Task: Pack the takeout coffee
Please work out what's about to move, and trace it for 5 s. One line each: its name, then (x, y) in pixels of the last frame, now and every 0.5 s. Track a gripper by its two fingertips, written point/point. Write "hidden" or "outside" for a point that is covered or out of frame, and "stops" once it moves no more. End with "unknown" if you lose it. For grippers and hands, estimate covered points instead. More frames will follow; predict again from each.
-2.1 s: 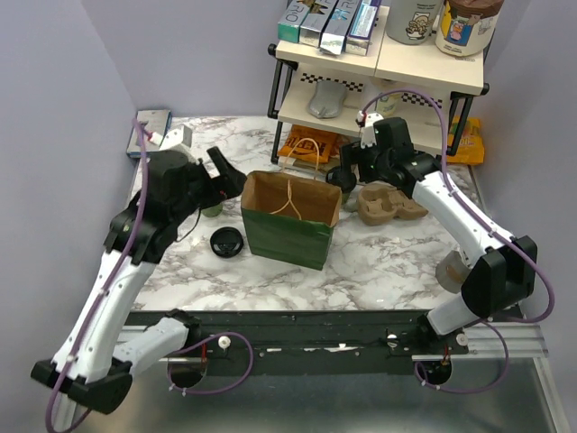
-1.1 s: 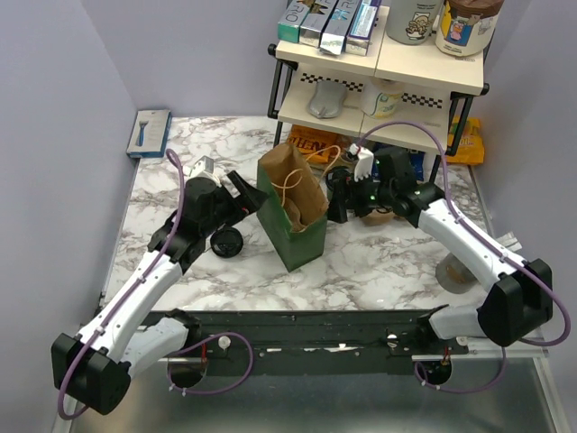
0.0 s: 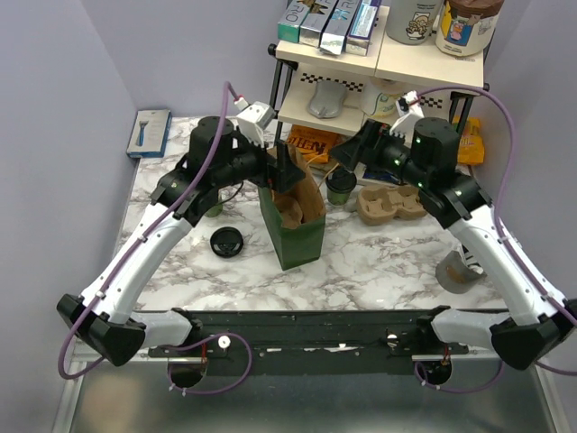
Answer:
robot's left gripper: (278, 161)/(304, 173) (273, 164)/(299, 175) (279, 166)/(279, 166) (225, 196)/(225, 196) (228, 204)/(228, 204) (243, 205)/(243, 205) (235, 178)/(235, 178) (231, 176)/(231, 176) (235, 178)/(235, 178) (240, 180)/(240, 180) (241, 181)/(241, 181)
robot's right gripper: (331, 150)/(353, 154) (330, 159)/(333, 160) (332, 161)/(332, 161) (340, 172)/(340, 172) (340, 187)/(340, 187) (337, 191)/(339, 191) (329, 157)/(355, 155) (346, 155)/(372, 163) (325, 159)/(346, 164) (323, 164)/(339, 168) (326, 173)/(335, 174)

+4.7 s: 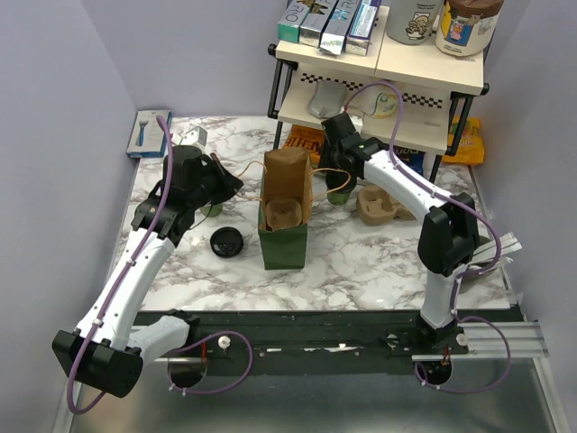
green cup with black lid: (340, 186) (340, 186) (339, 186) (341, 192) (335, 205) (334, 223) (336, 237) (334, 240) (338, 235) (340, 229) (339, 227)
robot's right gripper: (322, 168)/(337, 171) (327, 174)/(334, 176) (329, 172)/(333, 172) (335, 183)/(338, 183) (328, 201)/(330, 201) (334, 216)/(334, 216) (328, 215)/(353, 214) (344, 242)/(363, 242) (341, 248)/(355, 247) (354, 243)/(367, 247) (359, 226)/(368, 234)

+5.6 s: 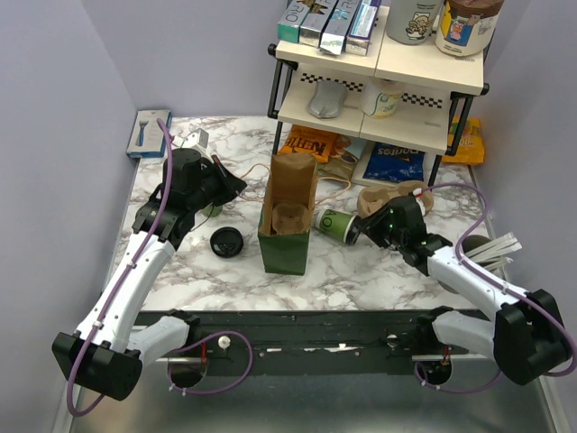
green cup with black lid: (338, 226) (337, 224) (336, 222) (336, 221) (338, 217) (345, 220) (355, 228) (366, 230) (371, 232) stops
robot's right gripper: (359, 222)/(364, 228) (356, 216)/(359, 222) (354, 212)/(361, 224) (350, 211)/(357, 220) (352, 213)/(357, 216) (340, 208)/(346, 205) (354, 229)/(359, 225) (347, 237)/(369, 223) (374, 194)/(405, 197) (352, 212)/(376, 212) (355, 221)/(374, 219)

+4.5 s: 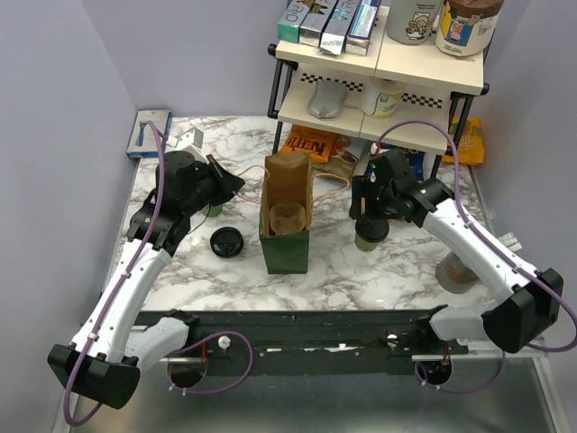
green paper bag: (287, 212) (287, 212) (287, 212) (288, 212) (287, 212) (287, 212) (287, 212) (288, 212) (288, 214) (288, 222) (287, 230)
green cup with black lid: (371, 232) (371, 232) (371, 232) (371, 232) (370, 230) (373, 229) (376, 211) (357, 152) (300, 136) (294, 167) (288, 194)
robot's left gripper: (242, 180)/(242, 180) (242, 180)/(242, 180) (243, 180)/(243, 180) (244, 180)/(244, 180) (244, 180)/(244, 180) (244, 180)/(244, 180) (245, 180)/(245, 180) (247, 181)/(247, 181) (247, 181)/(247, 181) (246, 185)/(246, 185) (246, 198)/(258, 190)
robot's right gripper: (352, 212)/(376, 212) (355, 221)/(374, 219) (357, 222)/(369, 220) (356, 222)/(365, 220) (359, 221)/(364, 220) (365, 222)/(365, 222) (374, 209)/(374, 209) (371, 147)/(371, 147) (308, 151)/(308, 151) (297, 173)/(297, 173) (287, 197)/(287, 197)

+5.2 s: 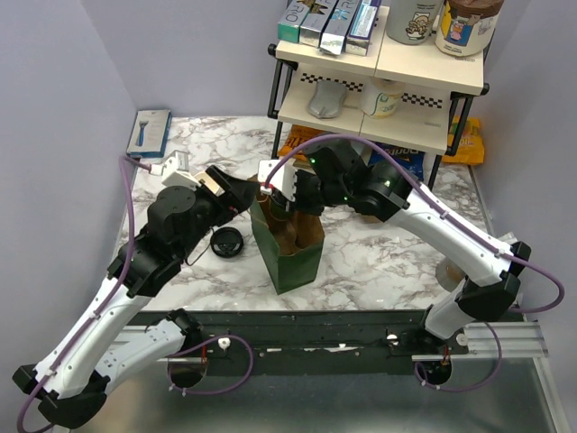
green cup with black lid: (286, 202) (286, 204) hidden hidden hidden hidden hidden hidden (283, 234) stops
robot's left gripper: (233, 196)/(256, 183) (213, 178)/(241, 164) (226, 181)/(252, 170) (230, 184)/(255, 173) stops
robot's right gripper: (287, 202)/(287, 202) (282, 206)/(282, 206) (277, 211)/(277, 211) (274, 215)/(274, 215) (272, 218)/(272, 218) (271, 217)/(271, 217) (271, 216)/(271, 216) (271, 217)/(271, 217) (271, 220)/(271, 213) (270, 220)/(270, 212) (271, 215)/(272, 205)

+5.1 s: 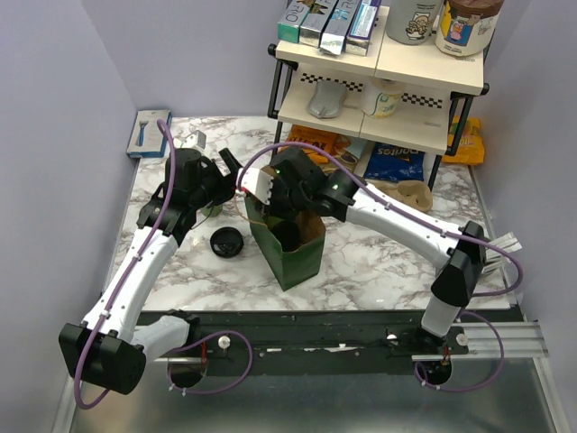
white wrapped straw: (487, 246) (487, 246) (487, 246) (487, 246) (487, 246) hidden hidden hidden (463, 229) (422, 181) (364, 174)
robot's right gripper: (271, 212)/(273, 201) (274, 195)/(281, 177) (281, 172)/(303, 145) (304, 154)/(337, 131) (412, 144)/(451, 151) (437, 222)/(464, 234) (445, 234)/(464, 242) (460, 233)/(464, 234) (475, 220)/(475, 220) (482, 160)/(482, 160) (383, 164)/(383, 164)

